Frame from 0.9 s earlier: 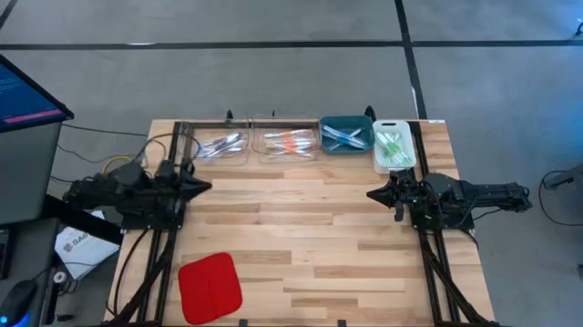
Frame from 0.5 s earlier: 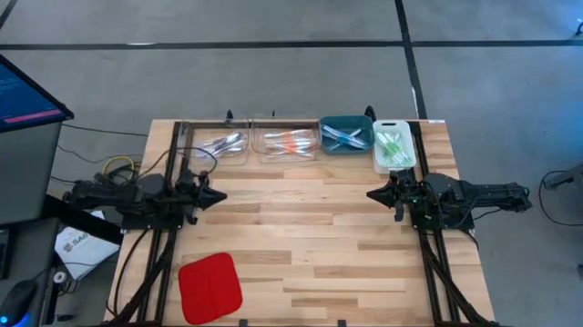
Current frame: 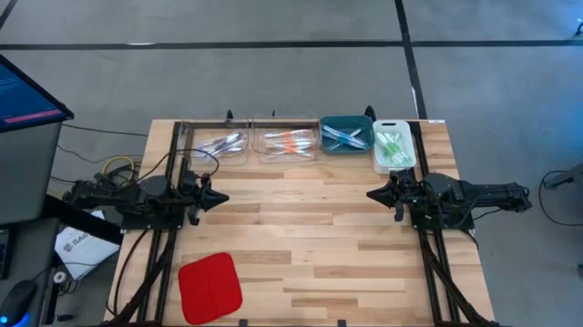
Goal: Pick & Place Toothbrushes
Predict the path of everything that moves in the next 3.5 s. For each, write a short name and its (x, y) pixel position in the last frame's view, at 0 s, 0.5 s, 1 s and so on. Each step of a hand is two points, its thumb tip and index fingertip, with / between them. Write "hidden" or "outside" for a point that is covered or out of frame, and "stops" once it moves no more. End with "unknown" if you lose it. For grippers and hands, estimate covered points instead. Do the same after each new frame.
hand on the left: outside outside outside outside (0, 313)/(20, 281) (0, 312)/(12, 284) (0, 311)/(8, 287) (0, 313)/(10, 289)
hand on the right: outside outside outside outside outside (25, 16)/(22, 25) (82, 29)/(78, 37) (176, 51)/(171, 57)

